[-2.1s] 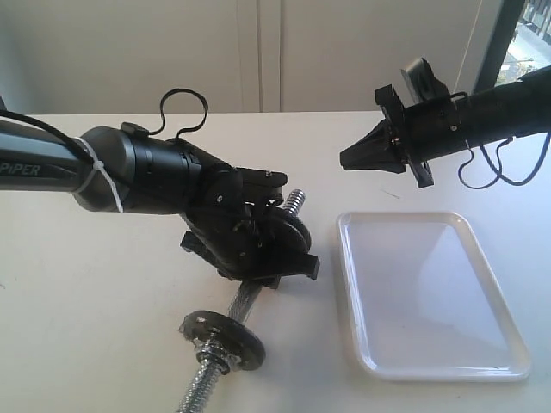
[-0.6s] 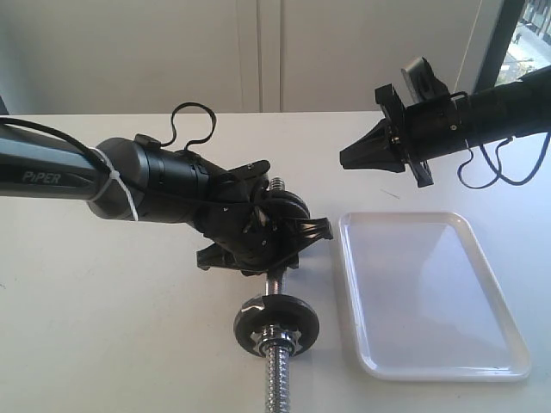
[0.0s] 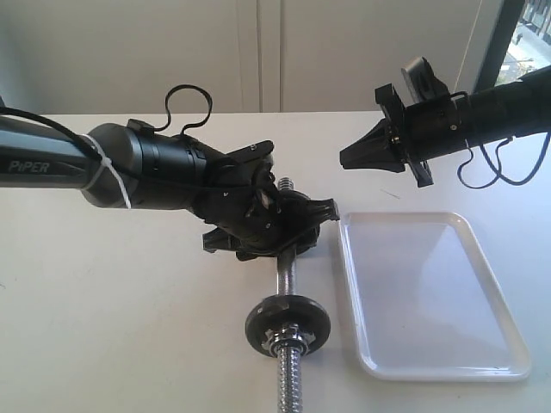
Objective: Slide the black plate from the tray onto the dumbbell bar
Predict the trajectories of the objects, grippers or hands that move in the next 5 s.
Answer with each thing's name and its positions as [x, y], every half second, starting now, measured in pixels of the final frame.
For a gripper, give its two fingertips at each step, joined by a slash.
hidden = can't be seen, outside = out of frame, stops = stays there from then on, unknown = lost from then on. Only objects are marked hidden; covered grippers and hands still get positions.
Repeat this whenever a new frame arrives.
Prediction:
chrome dumbbell bar with weights: [287, 288] [284, 288] [277, 288] stops
black weight plate: [287, 215] [285, 215] [278, 215] stops
robot's left gripper: [276, 254]/[319, 239] [273, 258]/[316, 243] [258, 248]/[303, 238] [228, 224]/[277, 220] [28, 113]/[86, 125] outside outside outside outside outside outside
robot's right gripper: [339, 164]/[339, 164] [339, 164]/[339, 164] [338, 161]/[338, 161] [345, 149]/[345, 149] [380, 89]/[380, 89] outside outside outside stops

